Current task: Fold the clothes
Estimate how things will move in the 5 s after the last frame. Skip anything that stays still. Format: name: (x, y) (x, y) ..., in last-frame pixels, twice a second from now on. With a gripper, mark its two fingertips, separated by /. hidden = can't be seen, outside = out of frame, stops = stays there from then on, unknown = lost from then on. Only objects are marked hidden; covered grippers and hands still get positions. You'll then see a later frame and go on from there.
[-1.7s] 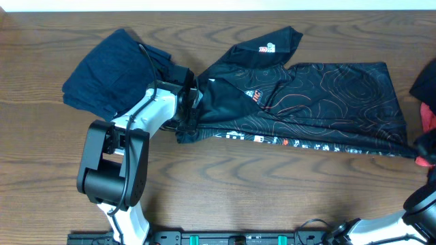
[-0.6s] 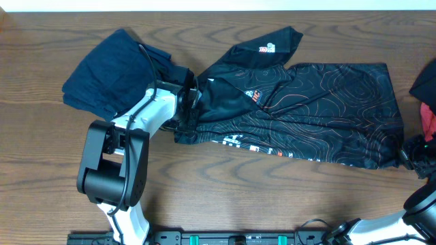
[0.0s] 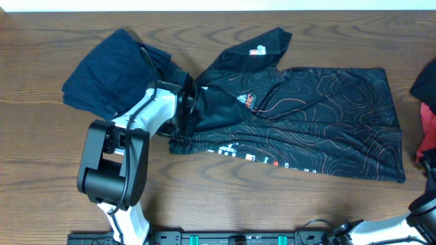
black contour-patterned jersey: (297, 118) (296, 119) (296, 120) (294, 129) (292, 143) (289, 151) stops
robot's left gripper: (179, 139)/(181, 139) (166, 126)/(186, 131) (172, 134)/(189, 136) (185, 155)/(186, 155) (177, 194)/(178, 194) (173, 172)/(181, 170) (188, 115)/(199, 116) (233, 74)/(246, 82) (242, 68)/(254, 78) (244, 75)/(255, 84) (248, 77)/(249, 78)
robot's right gripper: (422, 163)/(425, 170) (384, 140)/(387, 146) (382, 161)/(384, 165) (388, 165)/(389, 169) (405, 196)/(406, 202) (423, 158)/(425, 168) (410, 109)/(414, 119) (388, 112)/(394, 121) (389, 118)/(394, 127) (389, 120)/(395, 129) (390, 121)/(396, 130)

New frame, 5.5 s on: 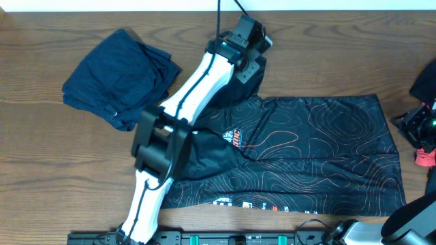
black contour-patterned jersey: (287, 152) (287, 152) (287, 152) (287, 153) (286, 155) (284, 161) (283, 166) (283, 170) (283, 173) stops
robot's left gripper: (243, 63)/(244, 63) (226, 63)/(227, 64) (222, 64)/(222, 64) (219, 69)/(219, 70) (209, 70)/(209, 70) (198, 89)/(198, 89) (200, 115)/(201, 115) (198, 119)/(199, 120) (190, 154)/(191, 154) (197, 179)/(198, 180) (191, 188)/(192, 188)
robot's right gripper: (393, 117)/(400, 126) (382, 81)/(393, 87) (369, 87)/(384, 95) (373, 98)/(373, 98) (400, 95)/(400, 95) (398, 117)/(398, 117) (408, 130)/(408, 130) (406, 133)/(406, 133) stops

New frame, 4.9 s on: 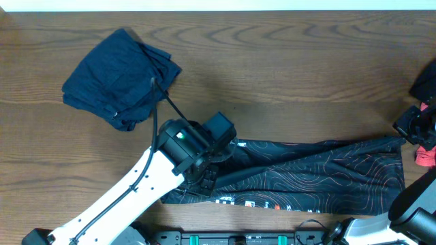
robot's left gripper: (192, 189)/(193, 189) (188, 185)/(189, 186) (188, 184)/(189, 184) (183, 173)/(204, 178) (183, 174)/(203, 174) (190, 168)/(202, 169) (193, 165)/(204, 166) (194, 168)/(195, 168) (178, 166)/(179, 166) (184, 156)/(193, 156) (187, 156)/(195, 155)
robot's right gripper: (405, 134)/(405, 134) (409, 150)/(409, 150) (420, 168)/(431, 176) (397, 149)/(410, 164) (378, 141)/(389, 156) (375, 139)/(385, 154) (375, 139)/(385, 153) (376, 140)/(386, 154) (389, 144)/(404, 161) (390, 163)/(404, 179) (388, 173)/(397, 185)

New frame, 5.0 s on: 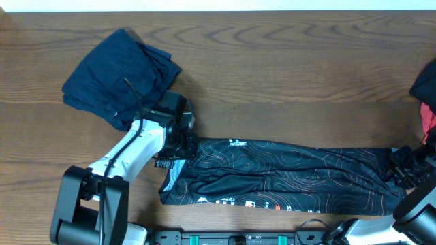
robot's left gripper: (186, 155)/(195, 155) (193, 158)/(201, 158) (191, 161)/(200, 161) (190, 169)/(197, 169) (187, 174)/(193, 173) (190, 168)/(190, 168) (180, 170)/(180, 170) (176, 167)/(177, 167) (173, 176)/(173, 176) stops
robot's right gripper: (388, 173)/(397, 184) (393, 184)/(393, 184) (408, 189)/(408, 189) (408, 189)/(408, 189) (408, 189)/(408, 189) (408, 189)/(408, 189) (413, 184)/(413, 184) (410, 179)/(410, 179) (407, 177)/(414, 188) (380, 142)/(387, 150) (382, 148)/(391, 155)

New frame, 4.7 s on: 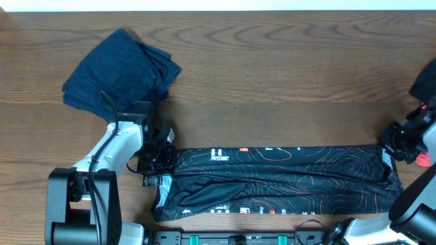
robot's left gripper: (172, 174)/(173, 174) (172, 174)/(173, 174) (172, 173)/(173, 173) (171, 172)/(172, 172) (166, 171)/(166, 171) stops
robot's right gripper: (379, 143)/(386, 149) (380, 149)/(391, 158) (378, 157)/(378, 157) (397, 156)/(397, 156) (404, 162)/(404, 163) (392, 144)/(399, 154) (378, 147)/(387, 155) (385, 157)/(392, 163) (381, 159)/(384, 162) (388, 154)/(388, 154) (402, 155)/(402, 155)

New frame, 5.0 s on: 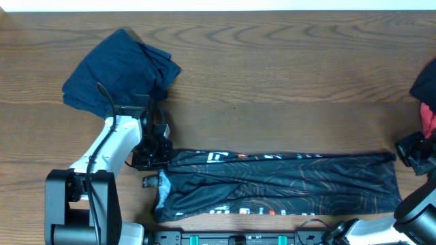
robot's right gripper: (402, 155)/(402, 155) (394, 138)/(396, 142) (376, 139)/(381, 146) (380, 144)/(386, 152) (390, 155)/(390, 155) (409, 152)/(409, 154) (380, 151)/(383, 160) (399, 134)/(405, 148) (382, 154)/(387, 166) (381, 161)/(381, 161) (399, 146)/(404, 159)

